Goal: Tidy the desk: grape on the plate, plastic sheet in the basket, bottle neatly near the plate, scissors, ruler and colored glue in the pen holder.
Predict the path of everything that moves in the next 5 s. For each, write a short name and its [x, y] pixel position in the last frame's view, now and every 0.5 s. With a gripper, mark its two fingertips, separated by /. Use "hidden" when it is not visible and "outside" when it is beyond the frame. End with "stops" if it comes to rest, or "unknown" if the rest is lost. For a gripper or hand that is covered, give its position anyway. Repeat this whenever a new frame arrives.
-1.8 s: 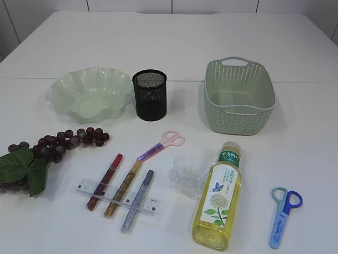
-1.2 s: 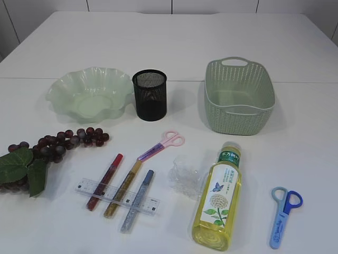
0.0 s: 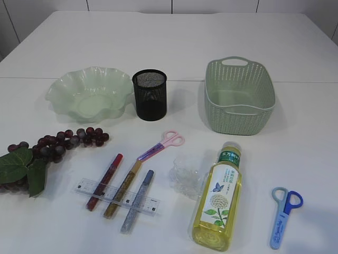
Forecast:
bunch of dark grapes with leaves: [44, 157] [44, 157] [44, 157] [44, 157] [44, 158] [44, 157] [44, 158] [42, 160] [37, 153] [26, 127] [25, 88]
robot's left gripper: outside outside/[1, 109] outside/[23, 134] [3, 148]/[35, 154] [9, 163]/[39, 169] [17, 164]/[44, 169] [22, 169]/[32, 172] [20, 174]/[28, 176] [15, 160]/[23, 162] [7, 128]/[15, 129] outside/[8, 92]

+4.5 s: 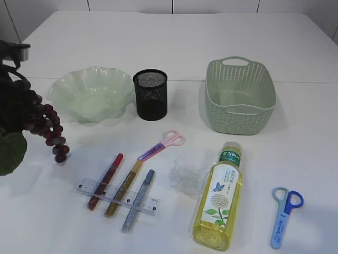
bunch of dark grapes with leaves: [26, 129] [25, 89] [27, 49] [38, 34] [56, 49] [76, 57] [82, 62] [85, 68] [87, 75] [90, 79] [94, 82]
robot's left gripper: [7, 129]/[15, 130] outside/[8, 94] [9, 43]/[17, 43] [27, 10]/[34, 9] [53, 42]/[60, 42] [70, 46]/[76, 46] [81, 65]/[87, 65] [81, 60]/[87, 60] [83, 68]/[89, 68] [80, 69]/[93, 69] [77, 72]/[97, 72]

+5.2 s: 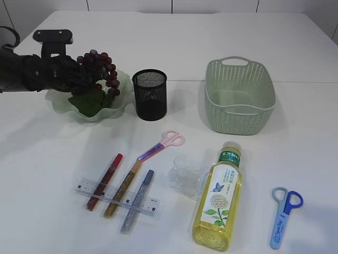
bunch of dark grapes with leaves: [96, 83] [102, 89] [102, 92] stops
robot's left gripper: [77, 74]/[98, 74] [77, 74]/[98, 74] [66, 53]/[89, 53] [38, 55]/[65, 54] outside outside outside outside stops
robot's right gripper: outside outside outside outside outside outside [326, 141]/outside [240, 127]/[275, 115] [186, 139]/[216, 127] [183, 162]/[210, 149] [174, 171]/[200, 158]

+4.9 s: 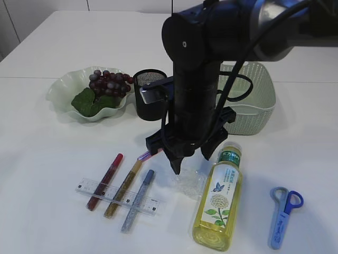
crumpled clear plastic sheet: [186, 178] [186, 178] [186, 178] [187, 178] [189, 181] [186, 177] [161, 135] [178, 93] [228, 62] [247, 61] [242, 84]
robot's right gripper: [176, 169]/[203, 157] [171, 175]/[196, 163] [170, 176]/[194, 164] [170, 180]/[194, 168] [174, 182]/[192, 172] [181, 175]/[183, 174] [152, 121]/[154, 120] [172, 92]/[173, 92] [233, 43]/[235, 43] [247, 52]/[249, 52] [234, 56]/[258, 57]

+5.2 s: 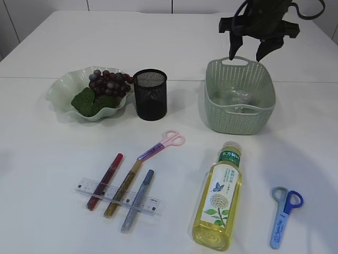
robot's right gripper: [232, 56]/[256, 57] [243, 33]/[270, 34] [272, 29]/[303, 29] [286, 40]/[322, 51] [330, 133]/outside [334, 143]/outside [266, 162]/[310, 186] [229, 169]/[262, 184] [207, 181]/[239, 195] [205, 182]/[238, 198] [202, 198]/[243, 215]

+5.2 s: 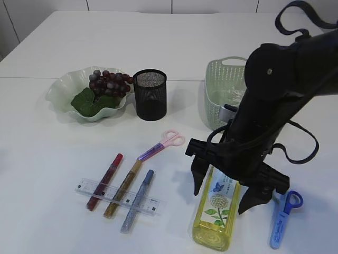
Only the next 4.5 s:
bottle of yellow tea: [219, 197] [219, 197] [221, 198] [224, 198] [226, 198] [226, 196] [223, 189] [214, 164] [193, 150] [165, 136]
robot's right gripper: [197, 194]/[237, 211] [195, 205]/[236, 219] [198, 217]/[239, 229] [201, 223]/[242, 234] [209, 226]/[239, 232] [214, 226]/[242, 230] [220, 230]/[245, 224] [210, 196]/[232, 187] [210, 202]/[231, 192] [156, 187]/[175, 175]

